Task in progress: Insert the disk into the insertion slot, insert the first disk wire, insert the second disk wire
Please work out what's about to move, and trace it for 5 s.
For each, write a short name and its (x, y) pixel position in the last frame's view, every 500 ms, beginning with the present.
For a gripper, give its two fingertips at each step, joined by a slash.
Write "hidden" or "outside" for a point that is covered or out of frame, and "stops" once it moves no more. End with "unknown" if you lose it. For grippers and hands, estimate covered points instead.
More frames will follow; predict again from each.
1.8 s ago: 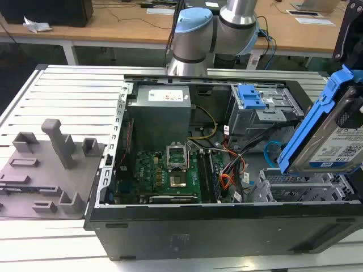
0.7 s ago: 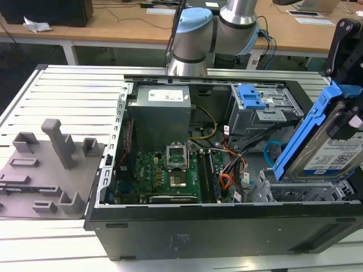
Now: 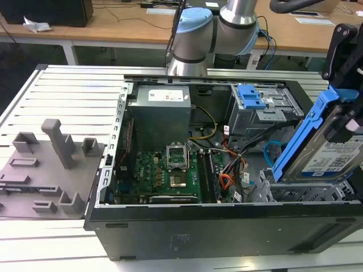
hard disk in blue caddy: (335, 141) (333, 143) (331, 146) (328, 148) (327, 146) (325, 143) (323, 142) (320, 146) (317, 151) (314, 155) (312, 157)
gripper: (326, 119)/(337, 134) (323, 122)/(334, 137) (321, 125)/(332, 140) (319, 127)/(330, 143) (318, 127)/(328, 142) (316, 123)/(326, 137) (314, 122)/(324, 136) (311, 127)/(320, 141) (307, 132)/(316, 146) (303, 137)/(312, 151) (301, 141)/(309, 154)

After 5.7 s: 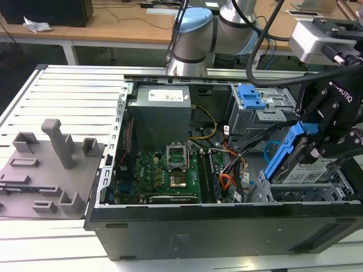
hard disk in blue caddy: (310, 160) (300, 175) (290, 189) stops
gripper: (300, 143)/(308, 156) (299, 141)/(309, 158) (298, 137)/(311, 161) (301, 145)/(306, 155) (303, 149)/(304, 150) (303, 149)/(304, 150) (309, 149)/(309, 149) (313, 149)/(314, 149) (311, 152)/(311, 153) (308, 156)/(309, 156) (306, 159)/(306, 160)

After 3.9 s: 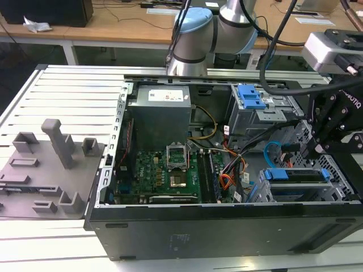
gripper: (311, 152)/(311, 152) (309, 155)/(309, 155) (306, 159)/(306, 159) (305, 160)/(306, 160) (305, 160)/(305, 160) (305, 160)/(306, 160) (317, 159)/(317, 160) (320, 158)/(320, 158) (319, 156)/(321, 159) (315, 150)/(325, 165) (311, 142)/(320, 157)

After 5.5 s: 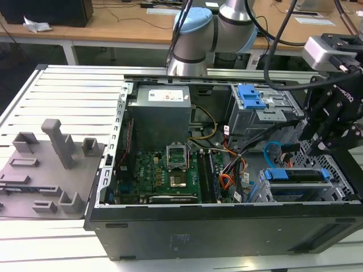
gripper: (306, 136)/(315, 150) (303, 133)/(311, 147) (300, 132)/(308, 145) (297, 133)/(305, 146) (294, 138)/(301, 151) (292, 140)/(300, 153) (294, 143)/(298, 150) (294, 145)/(297, 149) (295, 145)/(297, 149) (300, 145)/(302, 149) (300, 145)/(302, 149)

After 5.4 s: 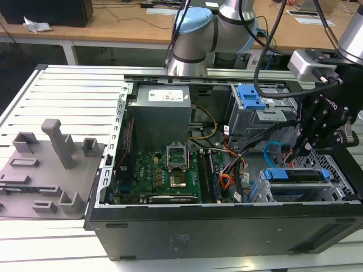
red-orange power wire with black connector: (291, 157) (293, 158) (295, 161) (298, 163) stops
gripper: (301, 147)/(303, 150) (303, 150)/(305, 154) (305, 154)/(308, 158) (308, 159)/(311, 164) (309, 161)/(312, 165) (309, 162)/(312, 166) (309, 161)/(312, 165) (309, 162)/(312, 166) stops

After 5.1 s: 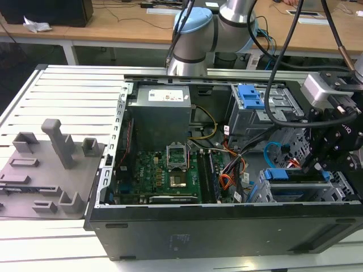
gripper: (310, 164)/(312, 168) (309, 163)/(313, 170) (314, 156)/(318, 163) (318, 151)/(322, 158) (318, 151)/(322, 158) (320, 154)/(320, 154) (319, 154)/(319, 154) (312, 154)/(312, 155) (304, 155)/(305, 155) (300, 155)/(300, 155) (300, 155)/(300, 155)

